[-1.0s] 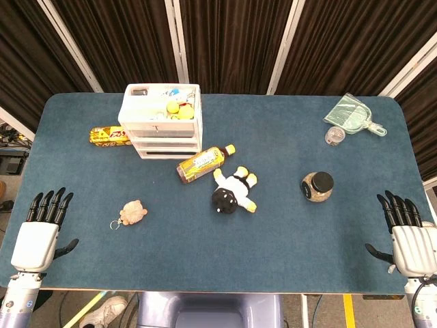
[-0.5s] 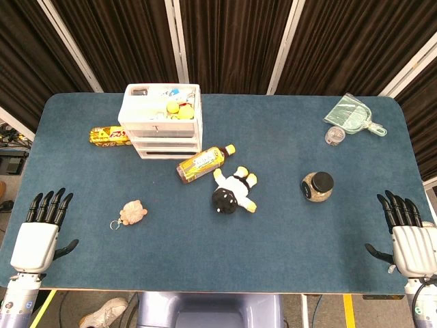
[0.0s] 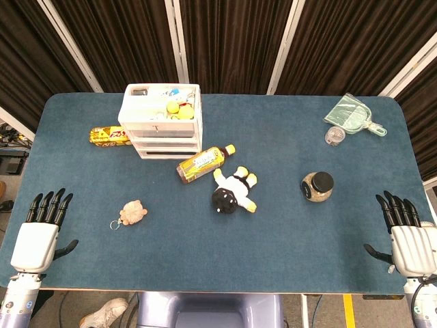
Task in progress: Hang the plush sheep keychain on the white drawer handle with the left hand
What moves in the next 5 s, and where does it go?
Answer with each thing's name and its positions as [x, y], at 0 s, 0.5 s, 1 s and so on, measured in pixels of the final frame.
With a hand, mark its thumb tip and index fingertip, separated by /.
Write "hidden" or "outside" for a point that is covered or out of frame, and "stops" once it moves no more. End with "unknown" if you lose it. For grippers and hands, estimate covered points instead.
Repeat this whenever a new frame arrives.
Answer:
plush sheep keychain: [132, 213] [132, 213] [132, 213] [132, 213] [132, 213] [132, 213] [132, 213] [131, 213] [131, 206] [140, 183] [150, 162]
left robot hand: [77, 241]/[72, 194] [76, 239]/[72, 193] [82, 231]/[80, 223] [96, 230]/[95, 221] [107, 232]/[107, 222] [114, 229]/[115, 222] [116, 224]/[117, 220] [115, 221]/[116, 216] [118, 206]/[120, 199] [131, 178]/[133, 171] [143, 156]/[145, 149]

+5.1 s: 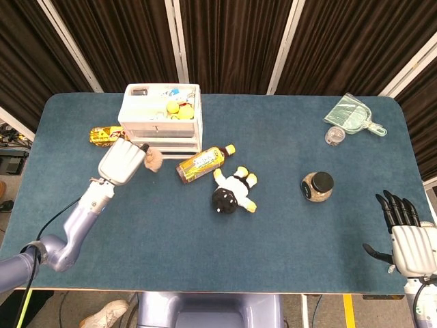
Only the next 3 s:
plush sheep keychain: [152, 159] [160, 151] [166, 149] [167, 147] [163, 147] stops
left robot hand: [145, 152]/[147, 146] [159, 141]/[161, 136] [165, 138]/[167, 133] [164, 136]/[166, 131] [160, 138]/[163, 130] [154, 147]/[158, 126] [132, 176]/[135, 136]

